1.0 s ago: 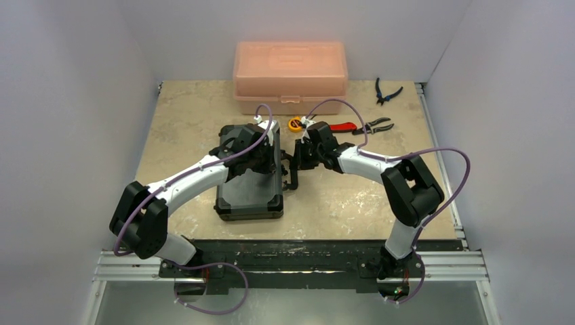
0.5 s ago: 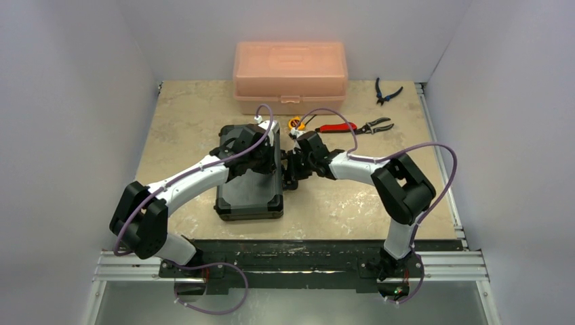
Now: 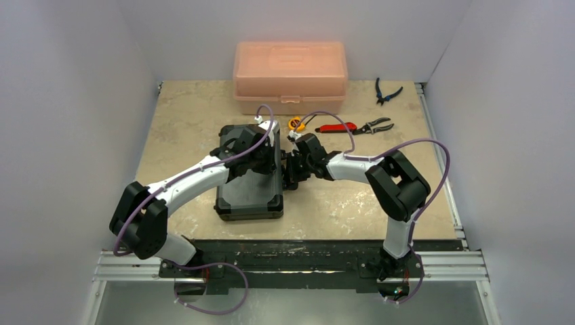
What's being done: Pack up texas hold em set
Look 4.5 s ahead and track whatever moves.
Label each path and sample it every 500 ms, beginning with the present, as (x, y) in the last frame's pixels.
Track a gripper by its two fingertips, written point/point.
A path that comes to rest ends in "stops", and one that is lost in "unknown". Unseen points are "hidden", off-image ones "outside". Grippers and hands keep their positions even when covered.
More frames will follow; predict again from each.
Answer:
robot's left gripper: (277, 169)/(277, 169) (277, 169)/(277, 169) (277, 170)/(277, 170) (277, 170)/(277, 170) (276, 175)/(277, 175) (252, 171)/(269, 177) (202, 155)/(230, 164) (180, 162)/(209, 168) (173, 162)/(204, 167) unknown
robot's right gripper: (284, 181)/(284, 181) (291, 175)/(291, 175) (287, 171)/(287, 171) (287, 171)/(287, 171) (286, 171)/(289, 170) (283, 155)/(302, 150) (295, 133)/(319, 127) (316, 125)/(341, 127) (317, 126)/(342, 128) unknown

